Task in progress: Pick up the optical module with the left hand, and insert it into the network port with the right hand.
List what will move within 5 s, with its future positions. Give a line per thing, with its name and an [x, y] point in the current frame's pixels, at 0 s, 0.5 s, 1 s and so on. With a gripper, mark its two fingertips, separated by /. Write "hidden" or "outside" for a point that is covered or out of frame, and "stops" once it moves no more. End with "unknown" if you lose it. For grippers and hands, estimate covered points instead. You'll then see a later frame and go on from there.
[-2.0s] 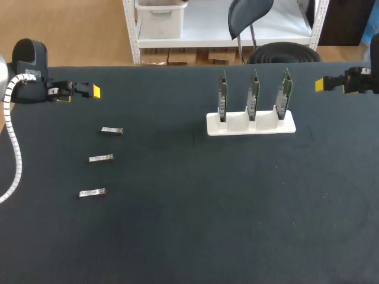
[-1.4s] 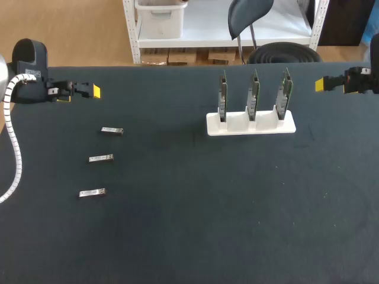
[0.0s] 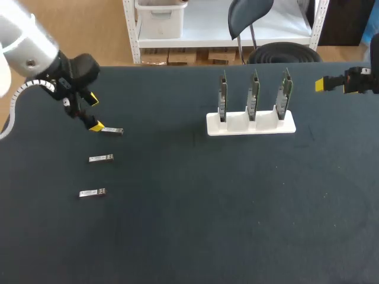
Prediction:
silver optical module: [112, 131] [112, 131] [112, 131] [112, 131] [112, 131] [112, 131] [110, 100] [101, 33] [123, 20] [152, 16] [181, 26]
robot's left gripper: [95, 104]/[100, 128] [104, 111]/[96, 136] [106, 115]/[102, 139] [107, 119]/[102, 143] [107, 122]/[103, 143] [105, 132]/[104, 135] [104, 109]/[105, 112] [95, 41]/[97, 43] [120, 30]/[122, 31] [152, 27]/[153, 29] [182, 35]/[183, 38]

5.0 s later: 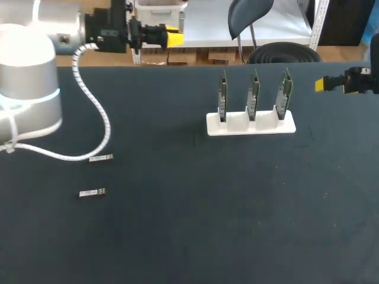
silver optical module: [181, 26] [207, 35] [219, 40] [226, 50] [229, 55] [228, 58] stops
robot's left gripper: [182, 35]/[183, 38] [207, 44]/[208, 47] [219, 49]/[220, 52] [226, 58]/[227, 61] [229, 64]/[229, 66] [227, 66]/[228, 68] stops
robot's right gripper: [318, 88]/[344, 90] [318, 88]/[344, 90] [318, 88]/[344, 90] [318, 88]/[344, 90] [318, 88]/[344, 90] [318, 88]/[344, 90] [318, 88]/[344, 90] [314, 79]/[339, 74] [293, 64]/[309, 49] [270, 69]/[272, 48] [256, 66]/[251, 50]

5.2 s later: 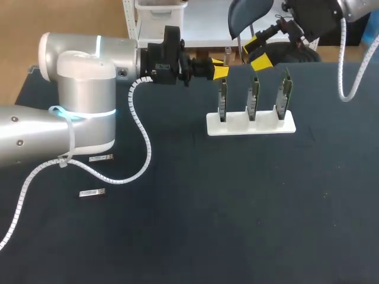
robot's left gripper: [226, 68]/[227, 70] [226, 68]/[227, 70] [226, 68]/[227, 70] [226, 68]/[227, 70] [226, 68]/[227, 70] [226, 68]/[227, 70] [226, 68]/[227, 70] [222, 63]/[227, 77] [212, 63]/[217, 84] [208, 70]/[212, 91] [212, 73]/[214, 94]
robot's right gripper: [252, 65]/[245, 50] [243, 65]/[238, 48] [236, 64]/[231, 46] [231, 61]/[225, 44] [227, 61]/[222, 45] [225, 58]/[222, 48] [225, 55]/[224, 52] [226, 55]/[225, 52] [227, 55]/[226, 53] stops

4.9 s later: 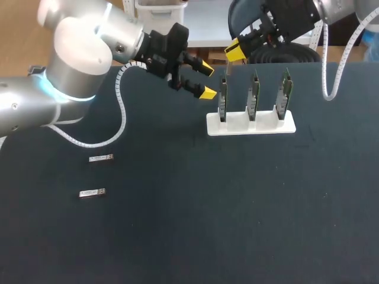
silver optical module: [230, 63] [231, 62] [230, 63] [228, 66] [226, 70] [224, 71] [224, 72] [223, 78] [223, 83] stops
robot's right gripper: [228, 57]/[227, 54] [229, 56]/[228, 53] [228, 56]/[228, 53] [226, 60]/[226, 56] [223, 65]/[222, 61] [221, 66]/[221, 63] [220, 65]/[220, 61] [221, 68]/[221, 65] [224, 72]/[222, 57] [228, 69]/[226, 56] [224, 66]/[224, 66]

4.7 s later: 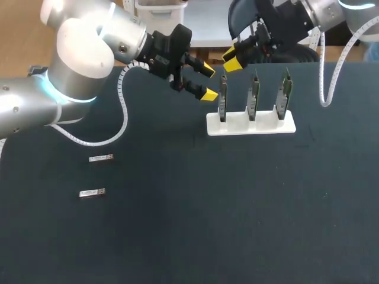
robot's right gripper: [226, 67]/[225, 60] [223, 68]/[223, 68] [222, 71]/[222, 71] [222, 74]/[222, 74] [222, 76]/[222, 76] [221, 75]/[221, 75] [228, 62]/[228, 62] [253, 63]/[253, 63] [269, 71]/[269, 71] stops

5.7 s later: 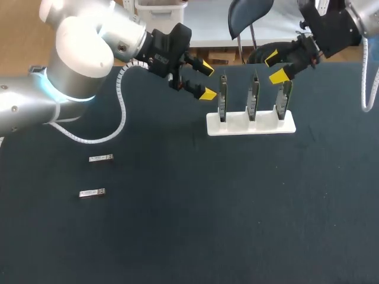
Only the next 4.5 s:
robot's left gripper: [212, 74]/[214, 95] [186, 76]/[188, 101] [140, 102]/[143, 131] [110, 135]/[116, 167] [92, 144]/[95, 175] [91, 146]/[93, 175] [91, 150]/[93, 178] [89, 152]/[92, 179] [95, 148]/[96, 175] [95, 150]/[96, 176]

